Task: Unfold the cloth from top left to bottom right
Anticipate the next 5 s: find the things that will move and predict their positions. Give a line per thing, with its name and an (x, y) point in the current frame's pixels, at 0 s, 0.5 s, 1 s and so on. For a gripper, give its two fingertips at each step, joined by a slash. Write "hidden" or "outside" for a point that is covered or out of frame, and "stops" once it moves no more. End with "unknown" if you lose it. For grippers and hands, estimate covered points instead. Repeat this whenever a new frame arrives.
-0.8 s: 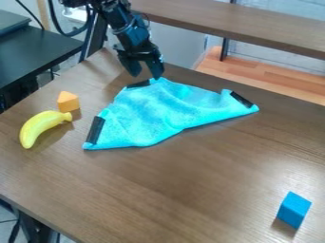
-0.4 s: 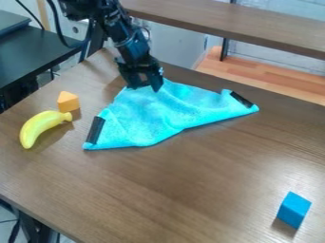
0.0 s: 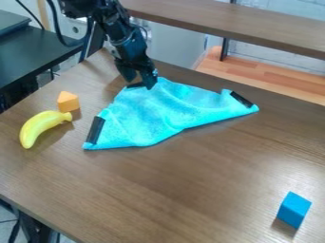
black robot gripper: (129, 82)/(149, 89) (132, 72)/(149, 84) (133, 74)/(148, 85) (133, 78)/(144, 86) (133, 83)/(140, 88) (132, 88)/(141, 92) (132, 91)/(142, 96) (132, 87)/(140, 91) (131, 77)/(138, 80) (134, 88)/(140, 92) (150, 112)/(156, 116)

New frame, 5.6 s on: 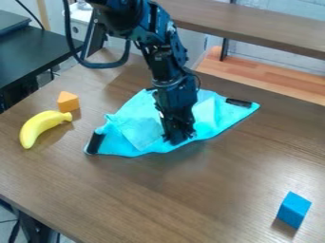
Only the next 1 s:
turquoise cloth: (166, 121) (166, 129) (166, 136)
black robot gripper: (170, 142)/(175, 145) (190, 153)/(197, 154) (211, 165)/(218, 164)

